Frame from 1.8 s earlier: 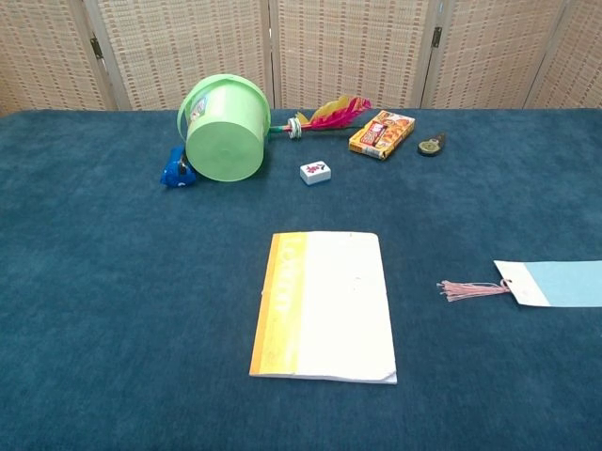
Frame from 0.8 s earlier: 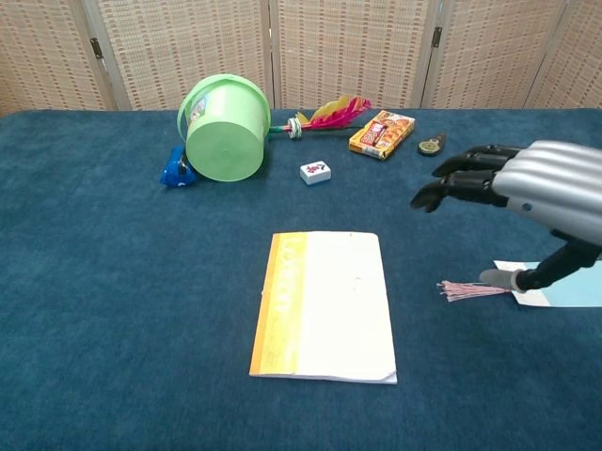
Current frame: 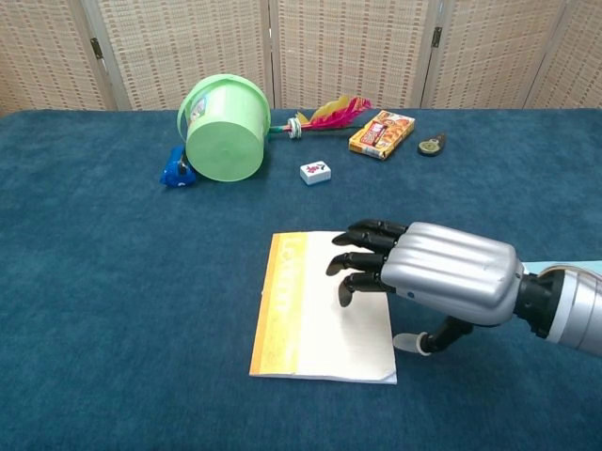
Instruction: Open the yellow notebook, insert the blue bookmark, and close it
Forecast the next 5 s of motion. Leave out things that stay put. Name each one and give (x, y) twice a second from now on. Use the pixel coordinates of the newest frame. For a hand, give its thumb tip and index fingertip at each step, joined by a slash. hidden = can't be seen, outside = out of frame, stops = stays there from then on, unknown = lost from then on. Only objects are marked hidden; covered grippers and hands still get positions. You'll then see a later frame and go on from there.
yellow and white notebook: (324, 306) (322, 306) (313, 303) (301, 296) (292, 289) (284, 283) (283, 279) (303, 277) (365, 280) (388, 287) (362, 291)
right robot hand: (395, 341)/(344, 304) (394, 345)/(343, 312) (379, 344)/(333, 316) (360, 338)/(322, 316) (342, 327)/(310, 309) (325, 313)/(305, 303) (315, 301)/(312, 299) (343, 288)/(340, 286) (420, 265)/(414, 266) (391, 242)/(385, 245) (280, 280)/(275, 284)

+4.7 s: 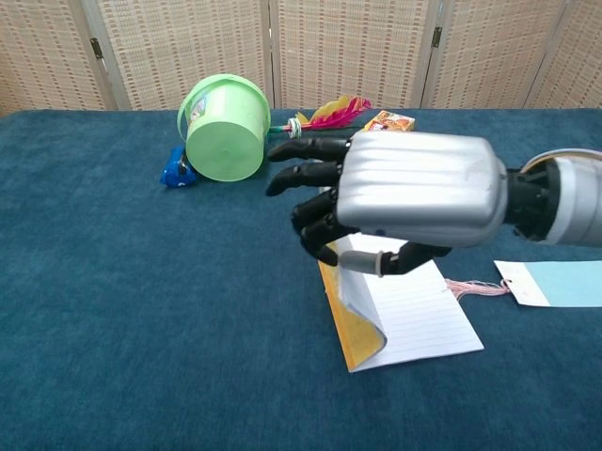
yellow and white notebook: (388, 288) (345, 292) (330, 300) (330, 300) (330, 300) (330, 300) (331, 302) (333, 307) (334, 315) stops
right robot hand: (340, 259)/(335, 263) (240, 293)/(235, 298) (228, 310)/(115, 256) (316, 243)/(222, 173) (413, 219)/(382, 189) (386, 216)/(371, 216) (390, 222)/(376, 223) (405, 229)/(389, 226) (456, 238)/(428, 207) (567, 267)/(516, 193) (600, 298)/(549, 245)

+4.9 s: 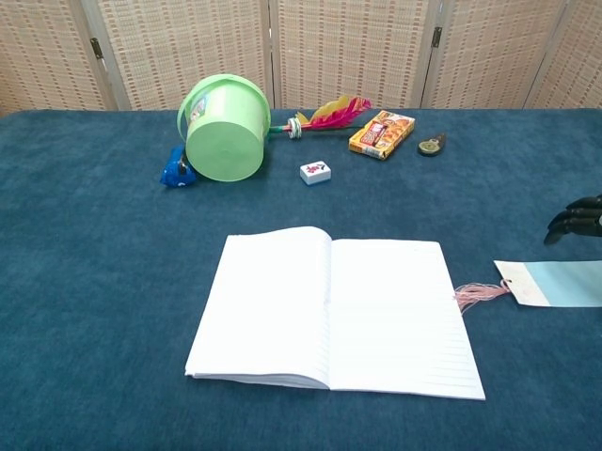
blue bookmark with pink tassel: (567, 285) (567, 285) (567, 285) (566, 286) (562, 275) (499, 286) (457, 325) (439, 328) (405, 316) (377, 309) (364, 304)
right robot hand: (600, 296)/(546, 243) (600, 305)/(560, 254) (600, 308)/(561, 259) (600, 307)/(558, 263) (600, 296)/(555, 254) (541, 290)/(477, 257) (504, 314)/(421, 290) (483, 307)/(404, 297) (439, 293)/(371, 297) (408, 287)/(344, 295) (396, 282)/(331, 289)

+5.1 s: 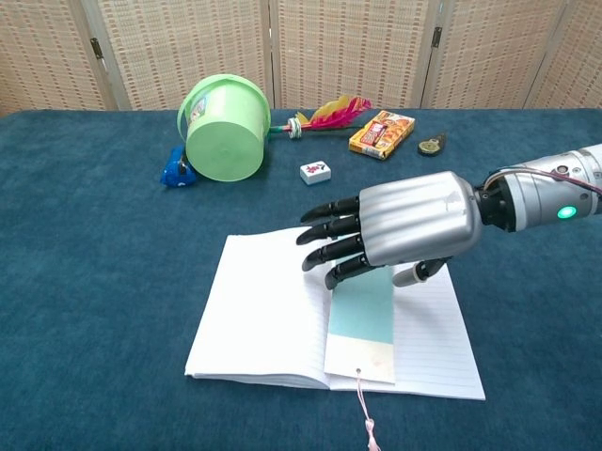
right robot hand: (394, 281)/(329, 288) (397, 283)/(316, 288) (394, 270)/(309, 268) (400, 239)/(325, 219) (515, 221)/(441, 160) (600, 207)/(566, 136) outside outside outside outside outside
left robot hand: outside outside outside outside outside (0, 258)/(26, 188) (53, 333)/(115, 265) (130, 379)/(191, 319) (171, 384)/(224, 327) (191, 381)/(239, 328) (204, 377)/(249, 326)

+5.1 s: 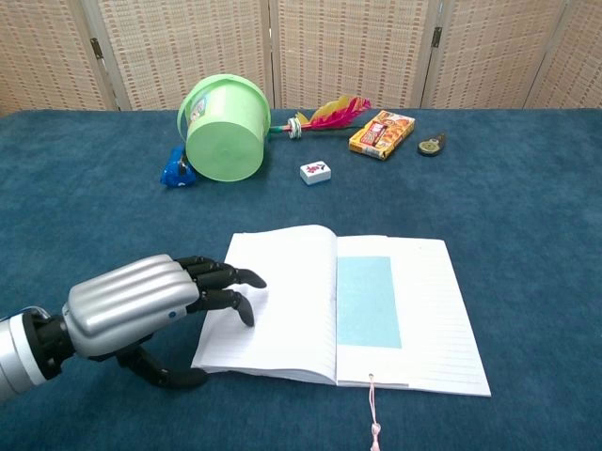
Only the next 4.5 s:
yellow and white notebook: (340, 311) (348, 305) (356, 302) (357, 301) (346, 303) (334, 305) (341, 303) (362, 307) (367, 329) (368, 329)
blue bookmark with pink tassel: (368, 310) (373, 307) (378, 303) (378, 303) (367, 306) (349, 313) (341, 317) stops
left robot hand: (207, 376)/(251, 325) (214, 363)/(245, 323) (218, 348)/(239, 327) (224, 339)/(233, 334) (214, 325)/(220, 327) (215, 311)/(222, 315) (262, 316)/(270, 322) (335, 334)/(343, 342) (368, 369)/(483, 266) (212, 254)/(261, 148)

